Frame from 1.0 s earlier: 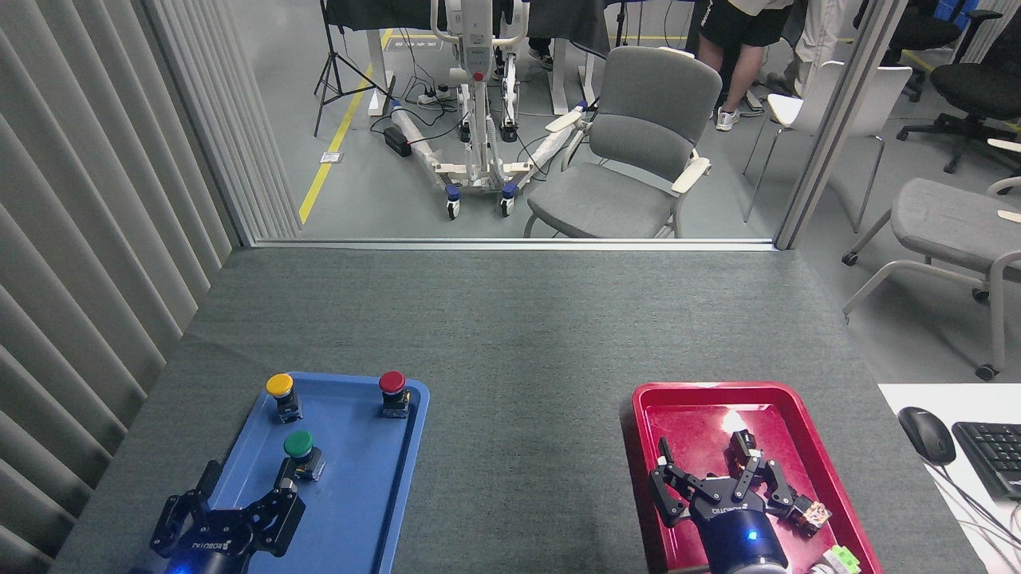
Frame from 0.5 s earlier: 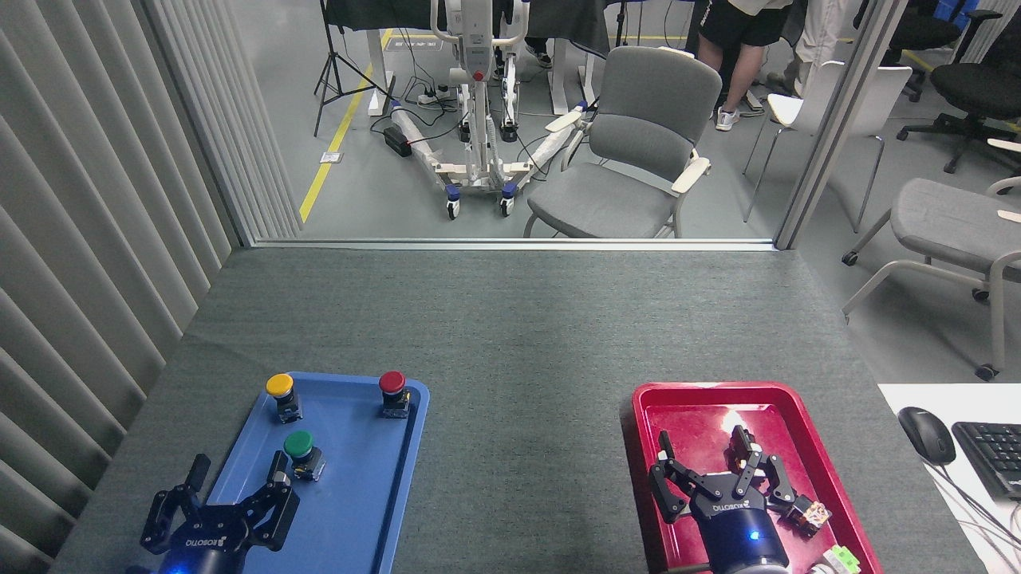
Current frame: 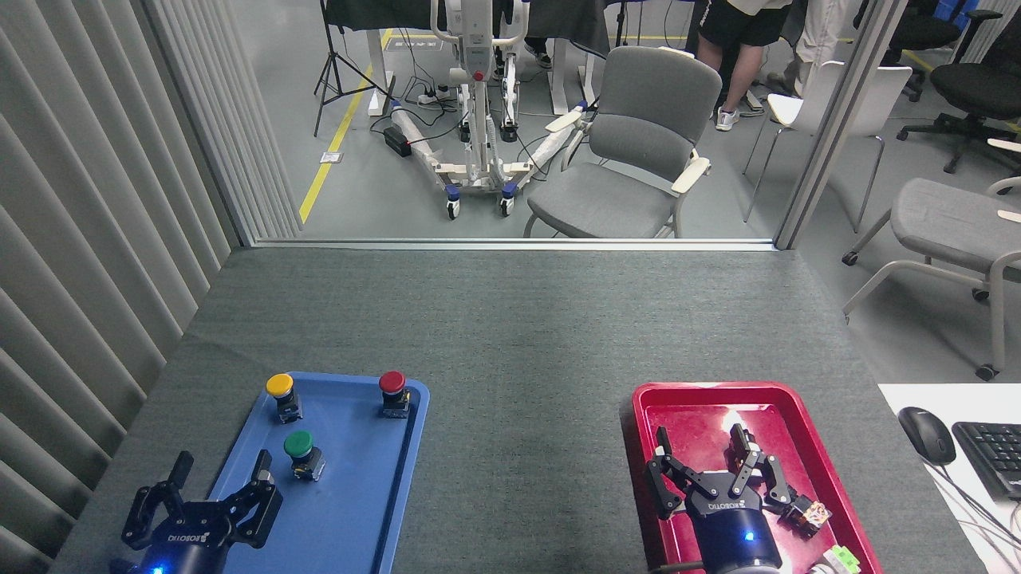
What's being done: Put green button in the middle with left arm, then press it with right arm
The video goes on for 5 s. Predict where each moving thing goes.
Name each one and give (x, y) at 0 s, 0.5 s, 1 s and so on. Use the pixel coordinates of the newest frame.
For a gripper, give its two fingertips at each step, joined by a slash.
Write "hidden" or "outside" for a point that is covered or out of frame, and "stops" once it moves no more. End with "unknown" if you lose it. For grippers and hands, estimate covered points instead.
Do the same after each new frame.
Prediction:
green push button: (303, 456) (303, 456) (303, 456) (302, 453) (334, 437) (455, 445) (545, 473) (558, 497) stops
robot's left gripper: (190, 449)/(262, 447) (240, 467)/(305, 473) (263, 455)/(321, 464) (279, 445)/(316, 453) (316, 446)/(316, 446) (496, 430)/(496, 430) (556, 467)/(560, 470) (536, 466)/(583, 509) (342, 412)/(401, 442) (225, 450)/(291, 454) (227, 454)/(291, 455)
robot's right gripper: (731, 425)/(662, 428) (712, 416)/(643, 422) (702, 411)/(634, 418) (706, 416)/(638, 424) (710, 417)/(642, 427) (713, 429)/(644, 438) (716, 429)/(647, 438) (695, 416)/(641, 424) (645, 420)/(602, 430) (588, 455)/(581, 457) (565, 469)/(558, 472)

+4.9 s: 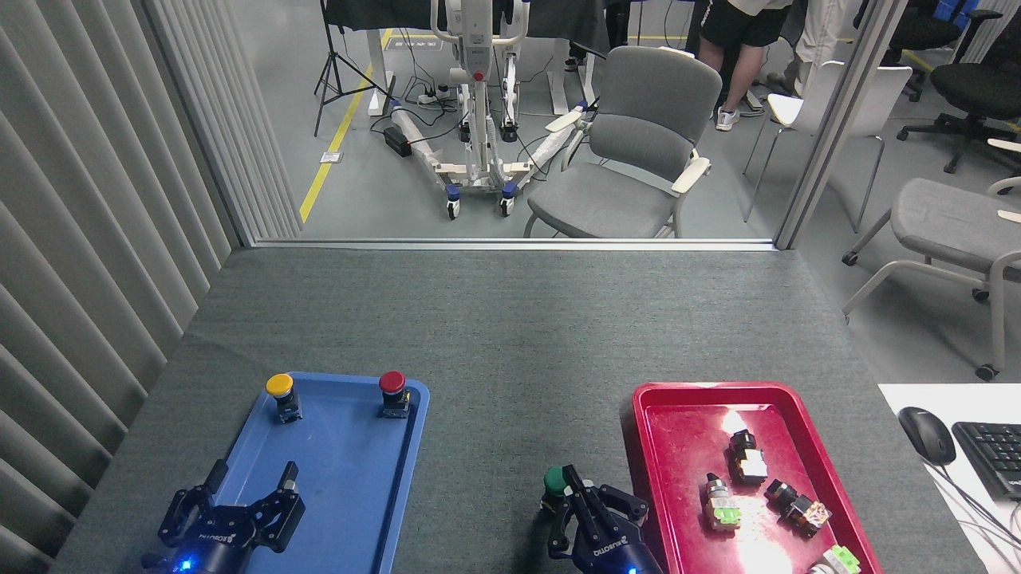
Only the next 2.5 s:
robot's left gripper: (226, 457)/(291, 459) (220, 457)/(284, 459) (217, 459)/(281, 460) (213, 458)/(278, 459) (167, 438)/(233, 432) (138, 439)/(207, 428)
robot's right gripper: (569, 467)/(562, 470) (556, 469)/(546, 473) (560, 464)/(547, 469) (621, 421)/(555, 436) (709, 424)/(640, 428) (725, 437)/(656, 437)

